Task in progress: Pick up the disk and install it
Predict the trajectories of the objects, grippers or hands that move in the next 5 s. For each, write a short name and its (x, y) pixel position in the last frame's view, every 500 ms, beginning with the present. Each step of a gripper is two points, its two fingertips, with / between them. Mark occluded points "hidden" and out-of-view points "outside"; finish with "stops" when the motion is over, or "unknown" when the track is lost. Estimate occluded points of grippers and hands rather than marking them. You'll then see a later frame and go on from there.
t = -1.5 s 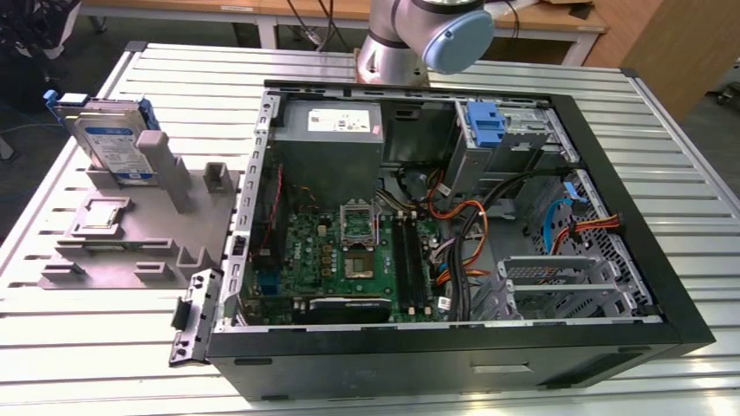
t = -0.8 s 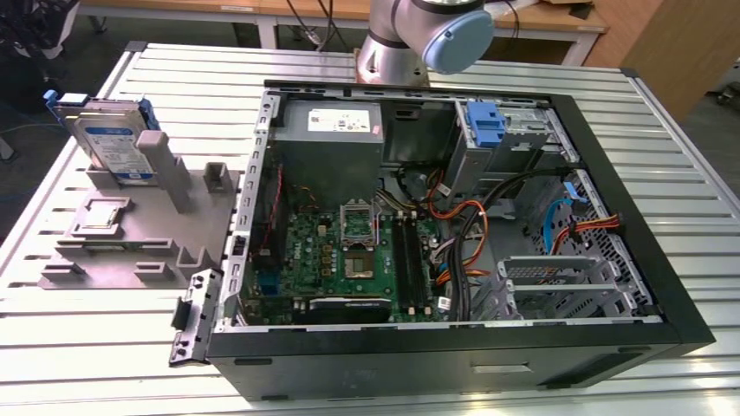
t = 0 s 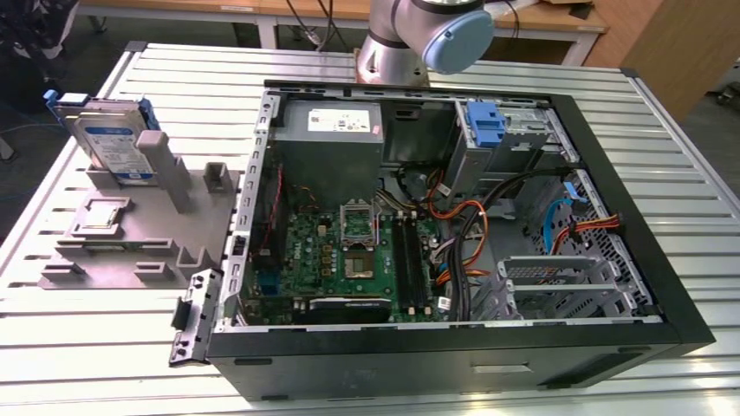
gripper: (61, 79)/(60, 79) (60, 80)/(60, 80) (60, 80)/(59, 80) (60, 80)/(58, 80) (62, 80)/(54, 82) (65, 80)/(50, 83) (68, 79)/(46, 85) (71, 78)/(42, 86) stops

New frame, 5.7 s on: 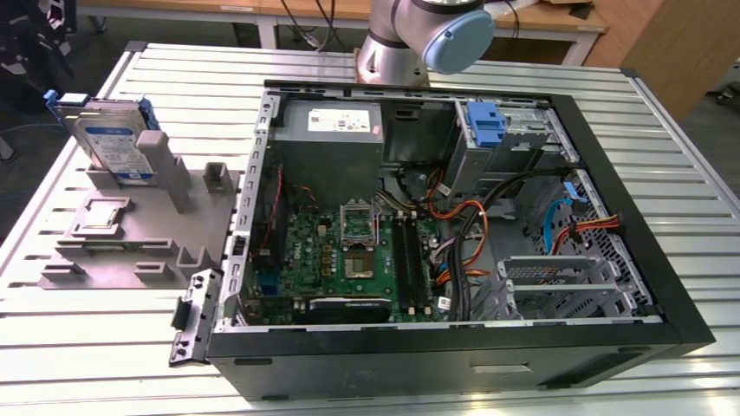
gripper: (68, 80)/(44, 92) (68, 80)/(45, 93) (68, 79)/(46, 92) (67, 78)/(46, 91) (71, 77)/(47, 95) (74, 78)/(49, 99) (73, 81)/(50, 102) (73, 83)/(50, 104) (73, 85)/(54, 107) stops

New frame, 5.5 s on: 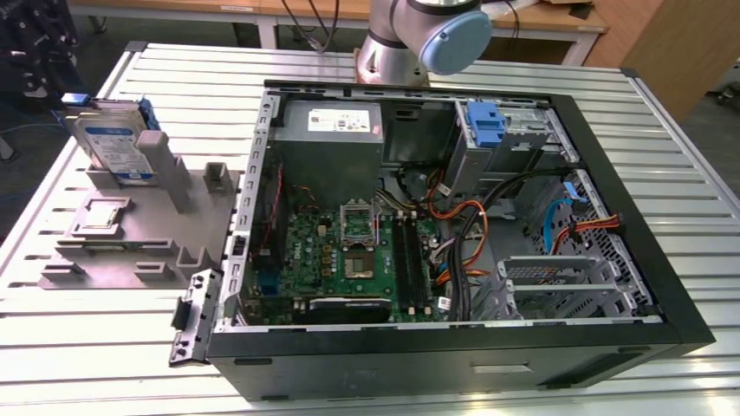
gripper: (77, 92)/(59, 113) (80, 96)/(62, 118) (84, 102)/(66, 123) (87, 107)/(70, 129) (89, 113)/(73, 134) (90, 115)/(74, 137) stops

